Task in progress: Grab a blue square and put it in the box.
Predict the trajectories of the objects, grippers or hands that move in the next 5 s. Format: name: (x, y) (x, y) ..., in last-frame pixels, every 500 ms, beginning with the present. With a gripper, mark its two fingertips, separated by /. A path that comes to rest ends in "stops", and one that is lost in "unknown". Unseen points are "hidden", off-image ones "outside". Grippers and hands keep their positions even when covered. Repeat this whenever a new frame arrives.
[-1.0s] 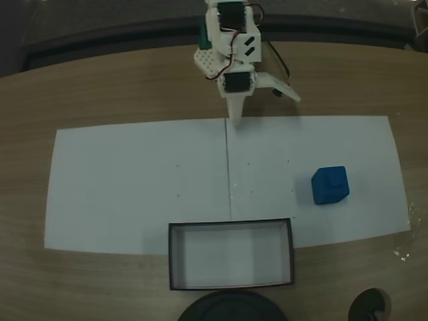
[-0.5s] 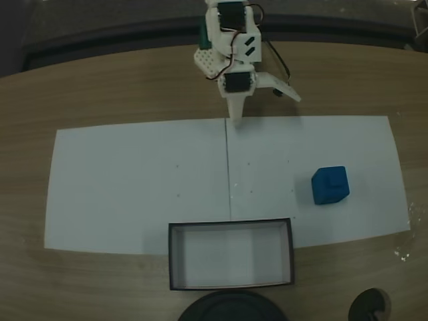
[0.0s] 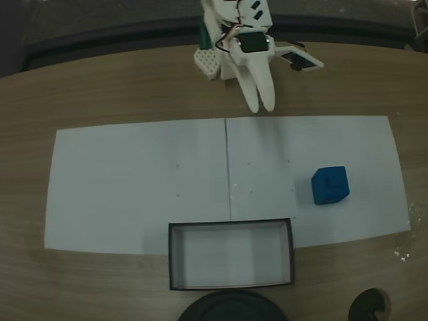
blue cube: (330, 185) (330, 185) (330, 185) (330, 185) (328, 185) (320, 184) (313, 184) (309, 183) (304, 182) (316, 187) (224, 247)
white robot gripper: (270, 110)/(255, 112) (310, 154)/(276, 123) (329, 172)/(293, 139) (348, 190)/(310, 155) (355, 198)/(317, 164) (352, 194)/(318, 163) (347, 191)/(317, 163) (335, 189)/(311, 166) (322, 187)/(305, 169) (332, 193)/(313, 167) (227, 259)/(226, 232)

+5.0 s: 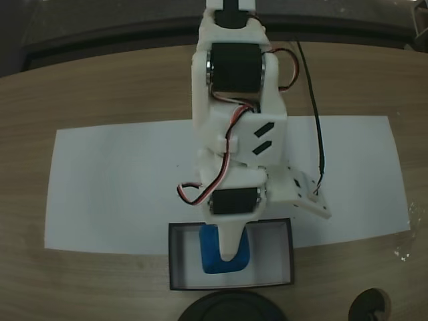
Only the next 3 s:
blue cube: (224, 247) (209, 261) (215, 265) stops
white robot gripper: (227, 259)/(226, 232) (223, 284)/(222, 243) (294, 108)/(289, 99) (275, 116)/(271, 108) (256, 123)/(254, 117) (245, 127)/(243, 123) (245, 125)/(243, 122)

